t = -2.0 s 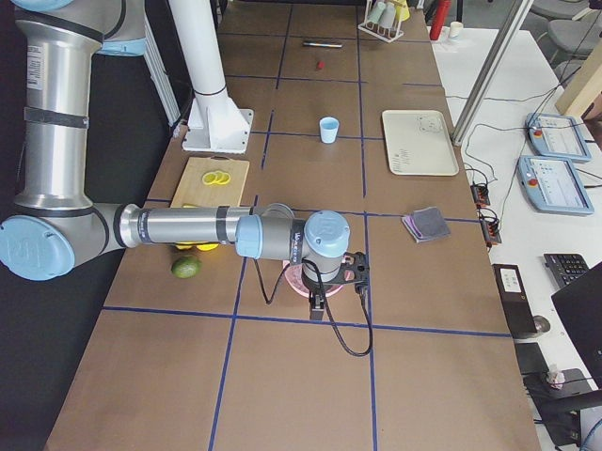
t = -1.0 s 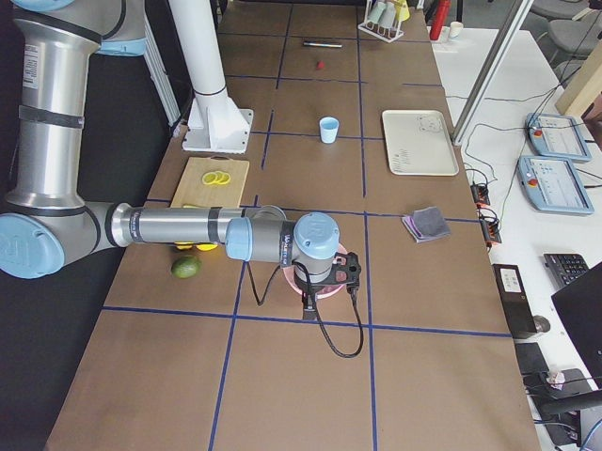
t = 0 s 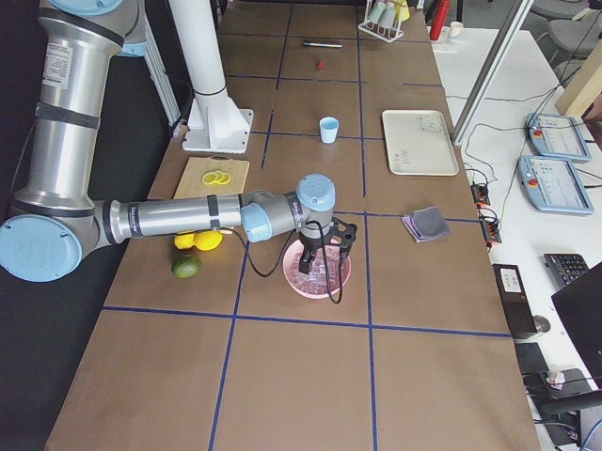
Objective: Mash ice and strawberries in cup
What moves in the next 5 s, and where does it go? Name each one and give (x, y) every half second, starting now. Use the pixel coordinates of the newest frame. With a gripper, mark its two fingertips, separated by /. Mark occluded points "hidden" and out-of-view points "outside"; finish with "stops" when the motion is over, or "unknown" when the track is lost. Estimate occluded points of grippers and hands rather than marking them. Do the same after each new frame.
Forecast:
clear ice cube: (301, 269) (301, 269) (301, 269) (301, 269) (301, 269) (301, 269) (303, 265) (305, 259) (309, 232) (314, 181) (319, 130)
robot's right gripper: (317, 242)/(307, 269) (315, 241)/(303, 262) (312, 245)/(301, 265) (311, 248)/(300, 267) (311, 253)/(301, 270) (311, 254)/(301, 271) (314, 253)/(305, 268) (313, 255)/(308, 264) (315, 233)/(313, 238) (328, 173)/(326, 179) (326, 127)/(323, 132)

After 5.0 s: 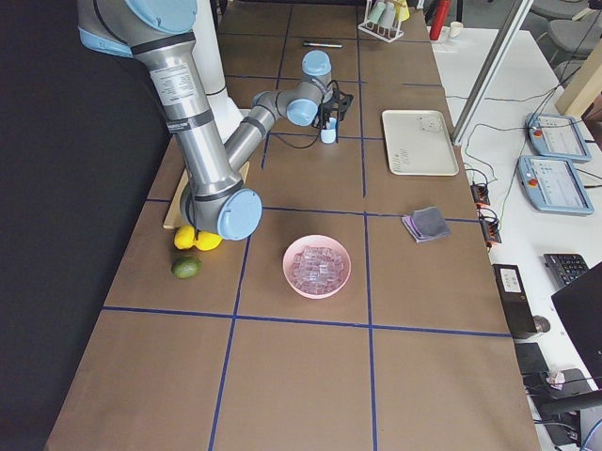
robot's right gripper: (326, 125)/(323, 130) (327, 116)/(324, 120) (327, 115)/(324, 121) (333, 109)/(322, 125) (343, 143)/(332, 162) (324, 211)/(321, 236) (307, 248)/(309, 275) (309, 259)/(312, 285) (309, 262)/(312, 288) (311, 263)/(314, 284) (313, 269)/(314, 277)

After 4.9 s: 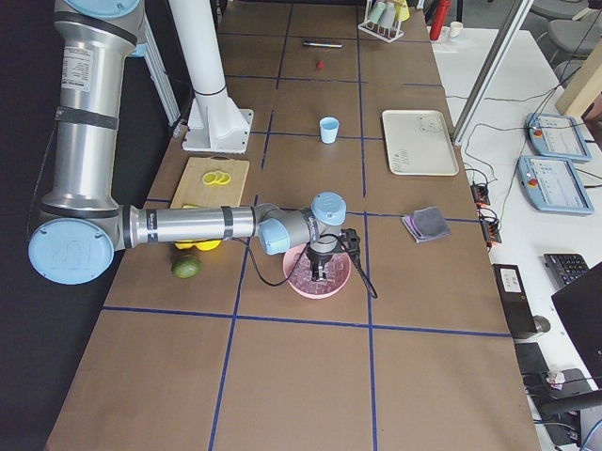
clear ice cube: (318, 277) (321, 238) (324, 199) (325, 166) (323, 139) (322, 118) hidden hidden hidden hidden hidden
robot's right gripper: (313, 268)/(314, 279) (314, 261)/(315, 267) (320, 209)/(320, 215) (327, 146)/(325, 151) (322, 122)/(320, 127) (324, 117)/(323, 121) (326, 116)/(324, 122) (331, 115)/(324, 131) (336, 151)/(330, 171) (322, 205)/(319, 228) (317, 240)/(316, 265)

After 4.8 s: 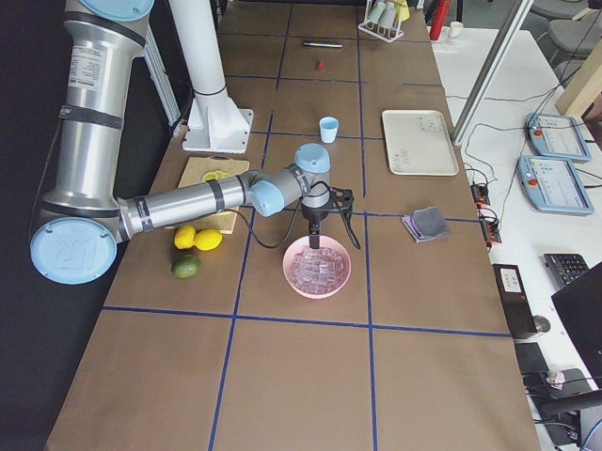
clear ice cube: (323, 272) (323, 272) (323, 272) (323, 272) (323, 271) (327, 252) (326, 204) (324, 155) (323, 126) (323, 123) (323, 120)
robot's right gripper: (317, 226)/(315, 249) (320, 245)/(320, 269) (323, 250)/(322, 274) (323, 254)/(323, 277) (322, 262)/(322, 274) (326, 250)/(326, 256) (336, 192)/(335, 198) (332, 139)/(330, 144) (332, 118)/(329, 122) stops

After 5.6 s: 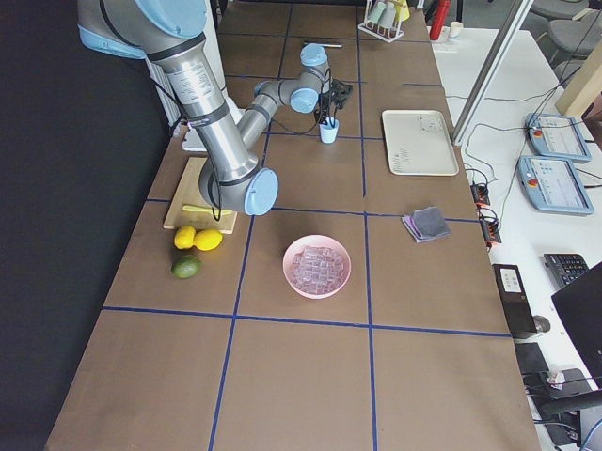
red strawberry: hidden hidden (320, 65) (320, 65) (320, 65) (320, 65) (320, 65) (322, 66) (329, 72) (329, 87) (326, 102)
robot's left gripper: outside/(325, 1) (332, 8)/(328, 13) (329, 36)/(326, 43) (323, 54)/(321, 62) (320, 60)/(318, 68) (318, 61)/(316, 70) (318, 64)/(316, 72) (318, 67)/(317, 72) (326, 74)/(325, 76) (329, 91)/(330, 92) (323, 112)/(324, 114)
robot's right gripper: (336, 107)/(325, 124) (353, 129)/(342, 149) (352, 171)/(345, 195) (346, 186)/(340, 211) stops

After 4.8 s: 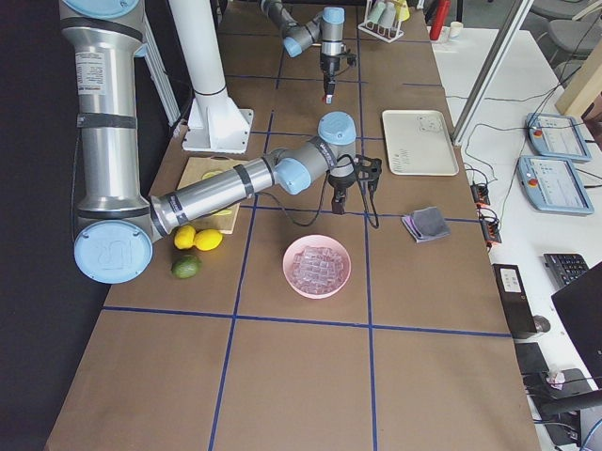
red strawberry: (326, 98) (326, 107) (325, 113) hidden hidden hidden hidden hidden hidden hidden hidden
robot's left gripper: (325, 103)/(326, 104) (322, 115)/(324, 117) (327, 117)/(328, 119) (330, 118)/(331, 120) (331, 111)/(334, 116) (338, 83)/(341, 86) (343, 54)/(341, 59) (340, 37)/(338, 43) (332, 36)/(331, 44) (329, 38)/(329, 45) (328, 42)/(327, 50)
robot's right gripper: (346, 186)/(340, 212) (346, 186)/(341, 211) (347, 184)/(341, 210) (347, 184)/(342, 209) (347, 184)/(342, 209) (346, 186)/(341, 212) (348, 192)/(343, 219) (346, 197)/(343, 225) (343, 194)/(340, 221) stops

